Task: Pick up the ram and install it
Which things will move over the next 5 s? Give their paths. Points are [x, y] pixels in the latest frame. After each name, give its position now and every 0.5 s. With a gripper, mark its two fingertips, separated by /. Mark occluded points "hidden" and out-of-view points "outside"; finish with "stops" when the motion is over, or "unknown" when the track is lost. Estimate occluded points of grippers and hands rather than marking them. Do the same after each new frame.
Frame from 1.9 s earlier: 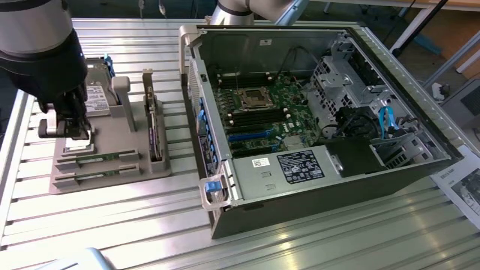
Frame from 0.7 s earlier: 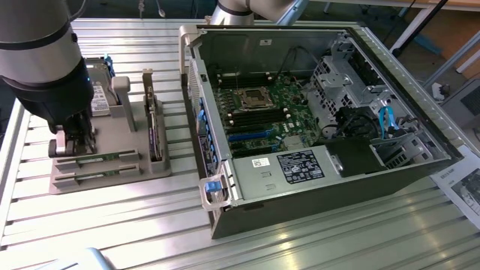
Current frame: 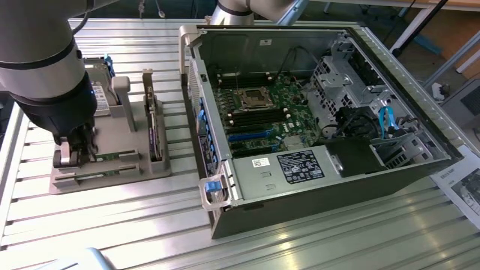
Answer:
gripper: [78, 161]/[74, 167] [79, 165]/[75, 171] [79, 169]/[76, 175] [80, 171]/[76, 178] [80, 171]/[76, 178] [80, 171]/[77, 178] [81, 170]/[78, 176] [82, 169]/[79, 175] [83, 170]/[79, 176] [85, 173]/[81, 179] [86, 174]/[83, 181]

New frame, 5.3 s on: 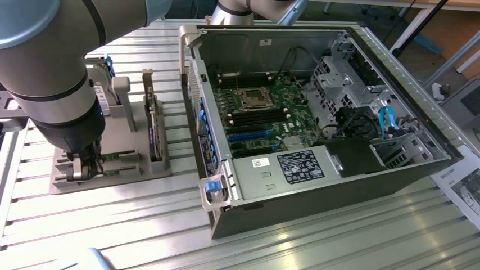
gripper: [86, 174]/[83, 181] [89, 175]/[86, 181] [95, 175]/[92, 181] stops

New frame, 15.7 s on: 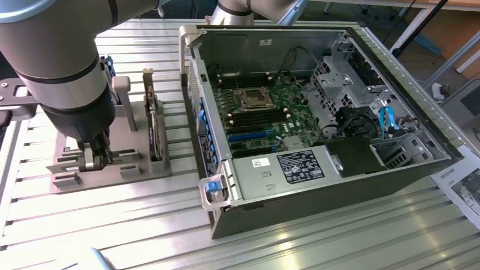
green RAM stick: [91, 164] [89, 162] [87, 159] [85, 156] [83, 153] [80, 150] [77, 146] [74, 141] [71, 137] [67, 133] [63, 129]
gripper: [91, 171]/[91, 172] [90, 169]/[89, 169] [88, 167]/[88, 167] [86, 163]/[86, 164] [84, 159]/[83, 160] [80, 154]/[80, 155] [78, 150]/[77, 151] [74, 144]/[74, 145] [71, 140]/[71, 140] [67, 133]/[66, 133] [63, 126]/[62, 127]

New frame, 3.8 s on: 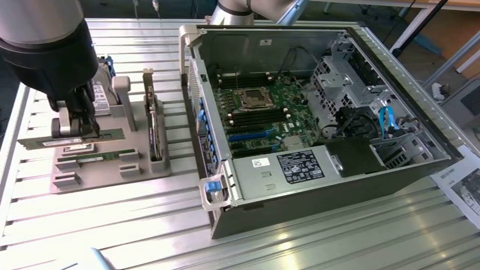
green RAM stick: [72, 139] [68, 134] [65, 130] [61, 126] [58, 122] [56, 119] [55, 118] [55, 118] [62, 117] [72, 116] [84, 115]
gripper: [72, 141]/[72, 142] [69, 136]/[69, 137] [64, 128]/[63, 129] [61, 123]/[61, 124] [59, 120]/[58, 120] [59, 120]/[58, 120] [57, 118]/[57, 119] [57, 118]/[57, 118] [59, 118]/[58, 118] [68, 118]/[68, 119] [79, 118]/[79, 119]

